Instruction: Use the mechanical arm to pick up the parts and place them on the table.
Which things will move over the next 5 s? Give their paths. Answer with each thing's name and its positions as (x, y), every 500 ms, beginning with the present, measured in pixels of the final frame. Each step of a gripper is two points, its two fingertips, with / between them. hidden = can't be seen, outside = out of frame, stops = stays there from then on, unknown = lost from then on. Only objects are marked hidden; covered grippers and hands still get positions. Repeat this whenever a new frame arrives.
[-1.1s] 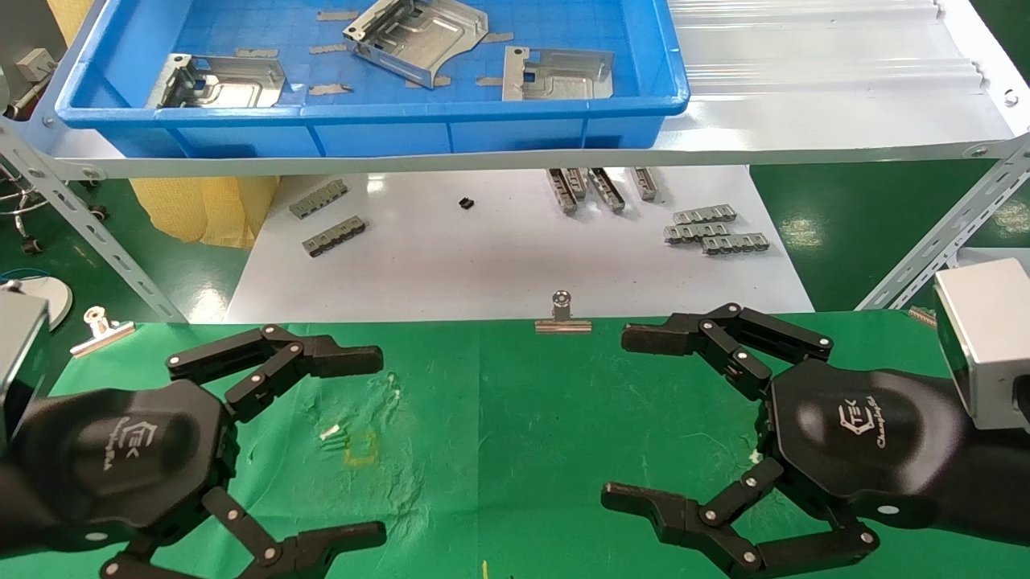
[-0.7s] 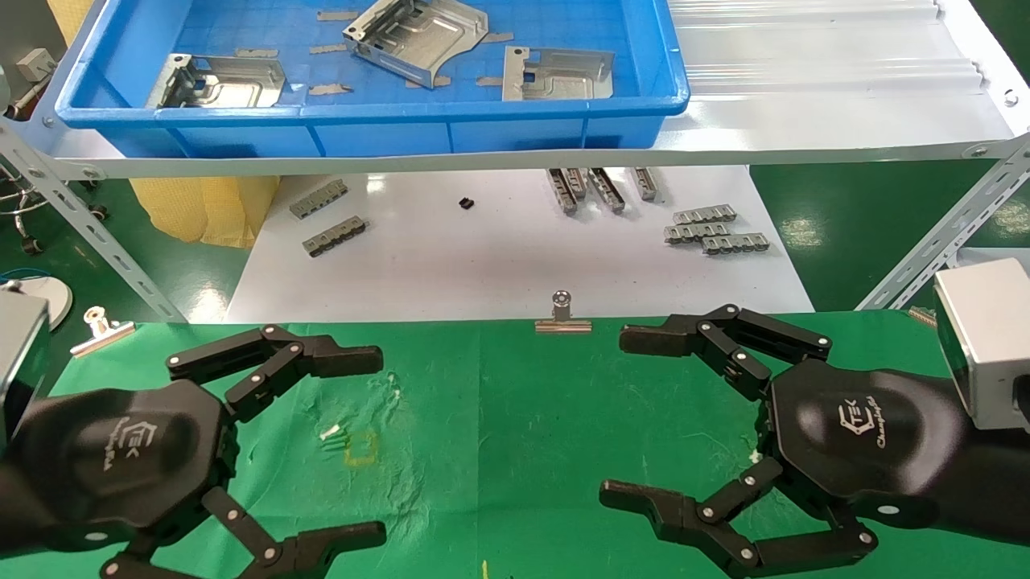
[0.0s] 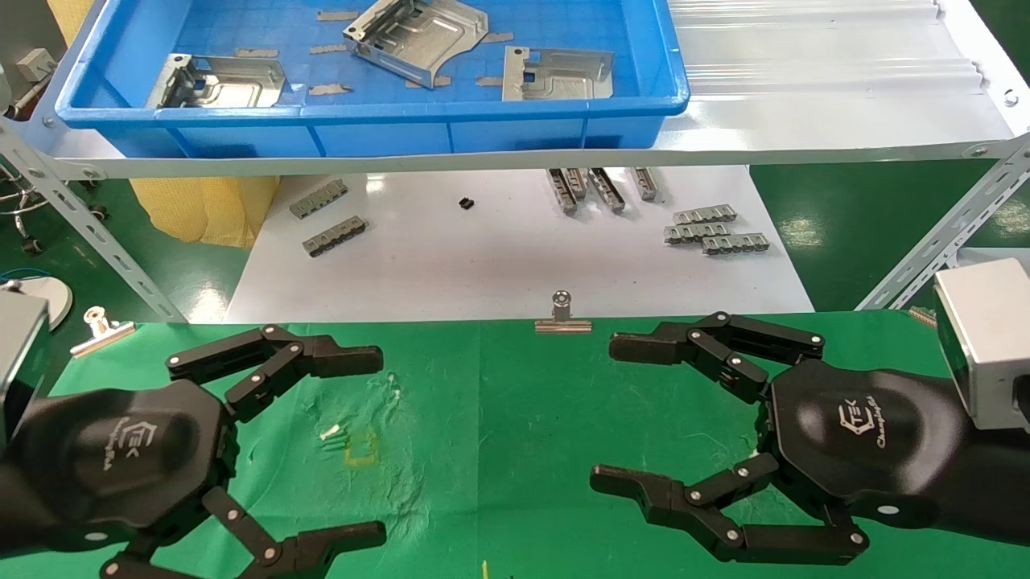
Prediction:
robot's left gripper: (381, 511)/(377, 367) (381, 511)/(377, 367) (381, 511)/(377, 367) (381, 511)/(377, 367) (381, 511)/(377, 367) (379, 498)/(374, 355) (392, 211)/(360, 110) outside (410, 11)/outside (407, 16)/outside (398, 2)/outside
robot's right gripper: (601, 476)/(609, 349) (609, 489)/(616, 342) (611, 494)/(619, 339) (600, 473)/(607, 351) (587, 434)/(591, 380) (586, 412)/(587, 399) (586, 409)/(586, 402) (586, 409)/(586, 402) (586, 411)/(586, 400) (587, 430)/(590, 383) (597, 468)/(605, 354)

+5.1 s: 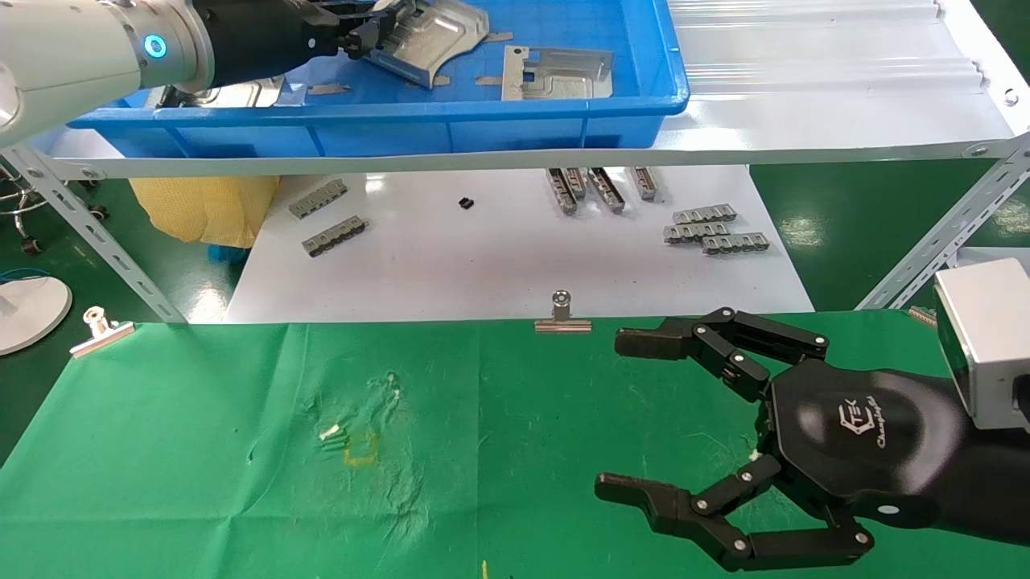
stamped metal plate with curved notch: (420, 35) (391, 174) (362, 313) (333, 452) (346, 458) (360, 448) stops
robot's left gripper: outside outside (356, 129)/(352, 114) (341, 373)/(342, 359) (351, 413)/(352, 402) (366, 407)/(367, 393) (374, 408)/(371, 372) (373, 418)/(365, 352) (384, 416)/(371, 334) (388, 418)/(374, 325) (385, 445)/(374, 333)
robot's right gripper: (602, 477)/(610, 348) (612, 495)/(620, 338) stops

